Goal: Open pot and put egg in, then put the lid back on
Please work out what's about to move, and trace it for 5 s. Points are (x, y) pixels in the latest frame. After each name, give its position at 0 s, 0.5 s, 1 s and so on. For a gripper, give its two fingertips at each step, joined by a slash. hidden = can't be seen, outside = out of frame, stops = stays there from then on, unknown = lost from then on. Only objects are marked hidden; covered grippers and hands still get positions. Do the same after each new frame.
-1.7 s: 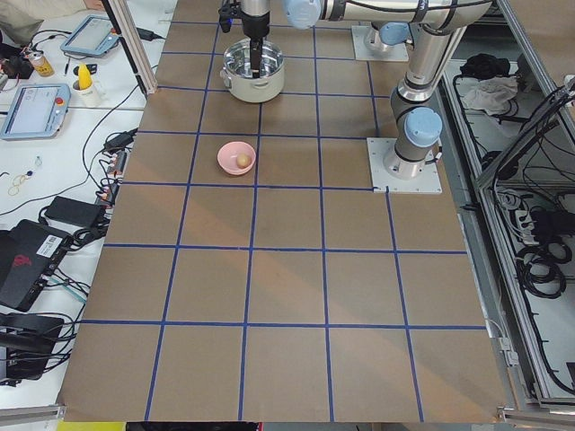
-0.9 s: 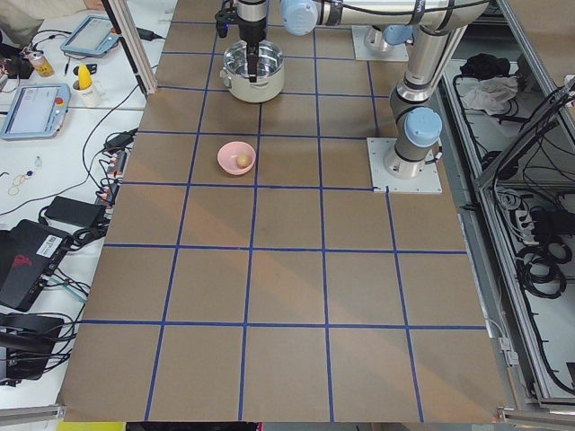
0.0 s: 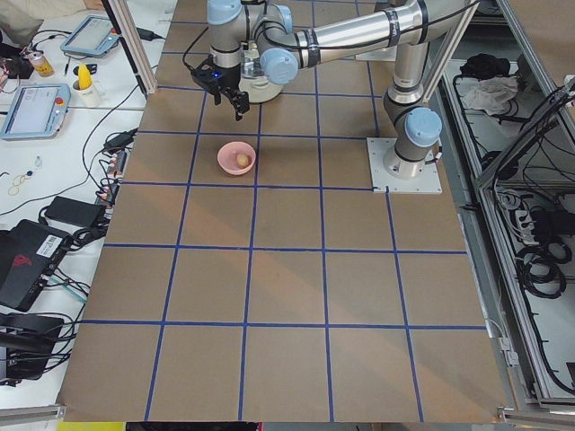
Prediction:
brown egg: (243, 161) (243, 161) (243, 161) (243, 161) (243, 161) (243, 161) (243, 161) (241, 161) (240, 160) (237, 155) (234, 149)
left gripper: (238, 119)/(245, 110) (241, 132)/(247, 123) (244, 145)/(248, 137) (244, 152)/(246, 144) (244, 158)/(244, 149) (245, 162)/(242, 153) (246, 163)/(241, 155) (246, 164)/(239, 156) (246, 164)/(236, 157) (243, 158)/(232, 151) (240, 152)/(229, 146)

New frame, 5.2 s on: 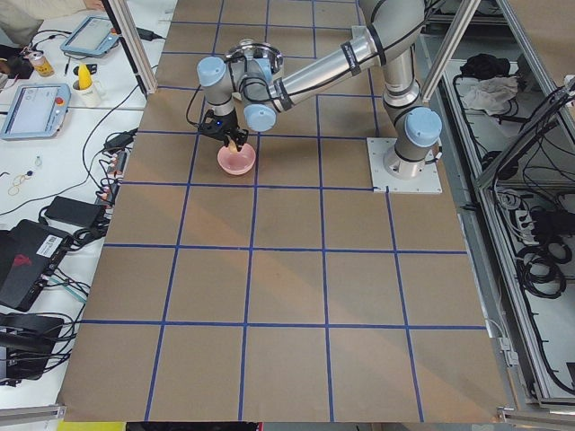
brown egg: (233, 146) (236, 107) (249, 73) (255, 63) (257, 62) (255, 69) (253, 75) (253, 75) (253, 75) hidden hidden
left gripper: (239, 150)/(227, 144) (242, 110)/(229, 104) (256, 74)/(243, 71) (261, 64)/(249, 61) (264, 63)/(252, 60) (260, 65)/(247, 61) (255, 70)/(244, 64) (251, 78)/(249, 70) (250, 84)/(253, 74) (254, 84)/(255, 74) (257, 84)/(258, 75)

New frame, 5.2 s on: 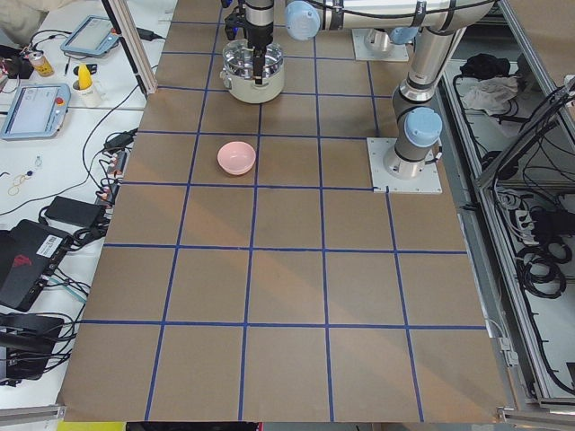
right gripper: (250, 46)/(252, 41) (250, 48)/(252, 44) (250, 51)/(252, 46) (249, 51)/(252, 46) (249, 51)/(252, 45) (249, 50)/(252, 43) (249, 44)/(252, 37) (250, 38)/(252, 31) (250, 34)/(252, 27) stops

